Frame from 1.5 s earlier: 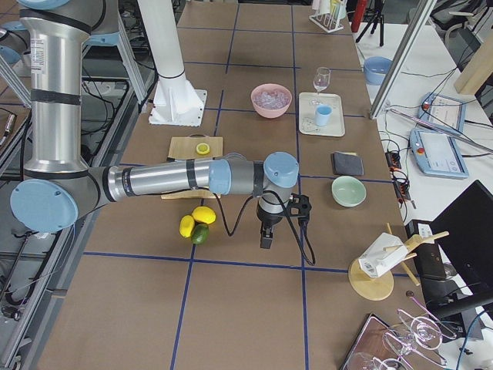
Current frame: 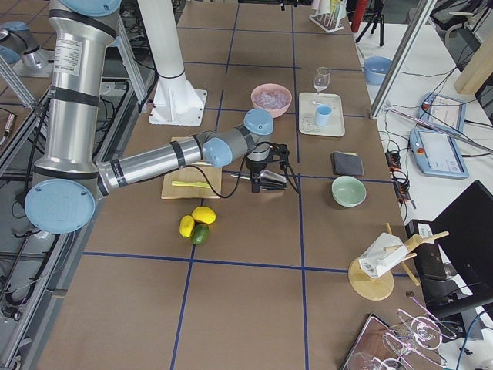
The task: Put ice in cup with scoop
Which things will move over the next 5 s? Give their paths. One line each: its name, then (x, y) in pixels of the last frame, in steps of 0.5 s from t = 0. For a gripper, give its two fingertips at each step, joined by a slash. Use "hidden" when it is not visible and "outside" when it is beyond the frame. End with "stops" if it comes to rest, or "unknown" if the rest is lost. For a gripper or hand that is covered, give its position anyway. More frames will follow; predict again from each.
metal scoop: (267, 180) (267, 180) (267, 180) (267, 180) (267, 174) (267, 168) (271, 151) (269, 131) (264, 112) (262, 94) (261, 93)
robot's left gripper: (295, 9)/(283, 13) (293, 21)/(279, 23) (293, 22)/(278, 25) (293, 22)/(278, 25) (293, 22)/(279, 25) (292, 27)/(277, 29) (290, 50)/(274, 50) (279, 73)/(263, 73) (275, 79)/(259, 79) stops
robot's right gripper: (254, 170)/(255, 191) (250, 165)/(247, 184) (245, 166)/(241, 182) (243, 169)/(239, 184) (243, 173)/(240, 183) (242, 168)/(241, 172) (246, 151)/(246, 155) (246, 140)/(247, 143) (243, 124)/(246, 127) (243, 104)/(246, 107) (244, 97)/(247, 99)

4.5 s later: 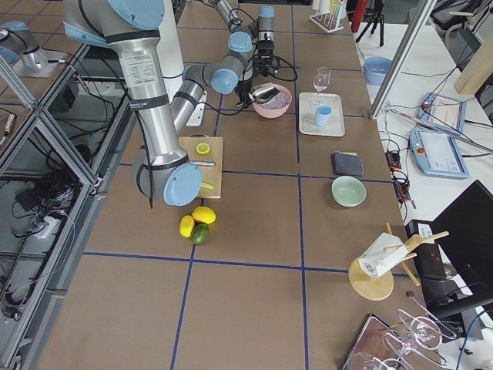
metal scoop: (262, 94) (261, 93) (260, 92) (259, 92) (260, 95) (261, 97) (261, 101) (264, 101) (267, 102) (270, 101) (272, 100)
robot's right gripper: (243, 104)/(246, 107) (244, 97)/(248, 99) (246, 93)/(250, 94) (249, 91)/(253, 92) (249, 95)/(253, 95) (250, 98)/(254, 99) (249, 106)/(253, 107) (251, 109)/(255, 110) (254, 111)/(258, 112) (255, 113)/(259, 114) (256, 114)/(260, 116)

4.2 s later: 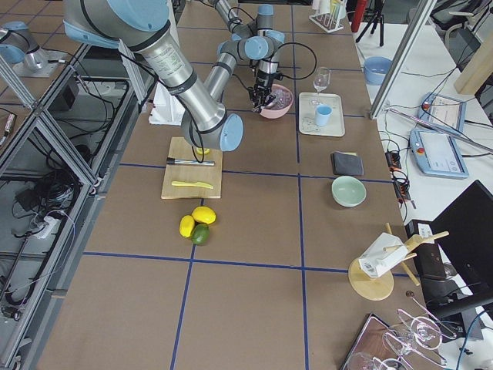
metal scoop: (268, 102) (271, 101) (274, 100) (276, 98) (277, 95) (279, 93) (292, 95) (307, 97) (315, 100) (314, 103) (313, 106)
robot's right gripper: (255, 111)/(258, 113) (255, 115)/(259, 116) (257, 113)/(261, 115) (257, 110)/(260, 112) (255, 108)/(259, 110) (258, 108)/(261, 110) (271, 109)/(274, 112) (290, 109)/(293, 112) (294, 108)/(297, 111) (295, 111)/(298, 113) (298, 112)/(301, 114)

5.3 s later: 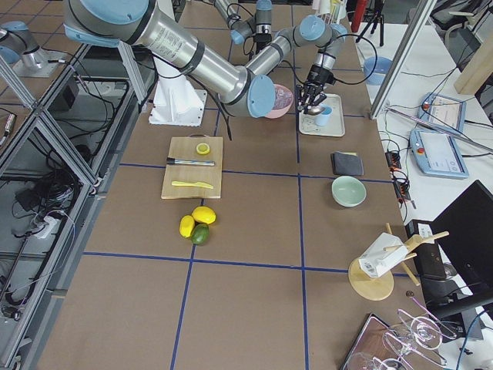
metal scoop: (313, 109) (312, 109) (312, 109) (308, 116) (300, 132) (292, 148) (278, 165) (274, 175) (272, 181) stops
robot's left gripper: (272, 74)/(256, 74) (272, 73)/(255, 73) (270, 71)/(254, 71) (274, 69)/(258, 70) (285, 62)/(270, 64) (297, 47)/(283, 51) (297, 34)/(283, 39) (293, 31)/(281, 37) stops
robot's right gripper: (299, 113)/(303, 115) (301, 113)/(305, 115) (301, 111)/(305, 113) (291, 116)/(295, 118) (273, 130)/(275, 133) (263, 148)/(262, 151) (250, 166)/(249, 169) (245, 175)/(245, 179) (244, 181)/(244, 184) stops

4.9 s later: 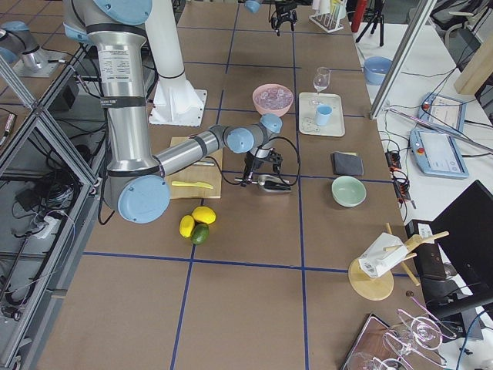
robot's left gripper: (292, 33)/(279, 37) (292, 33)/(279, 37) (292, 32)/(279, 37) (293, 23)/(282, 29) outside/(287, 8) outside outside outside outside stops
robot's right gripper: (243, 182)/(243, 186) (242, 181)/(241, 184) (242, 177)/(242, 184) (252, 161)/(250, 177) (270, 158)/(266, 177) (277, 179)/(276, 201) (280, 206)/(280, 230) (275, 212)/(275, 237) (270, 221)/(268, 246) (266, 227)/(264, 252) (266, 227)/(264, 252)

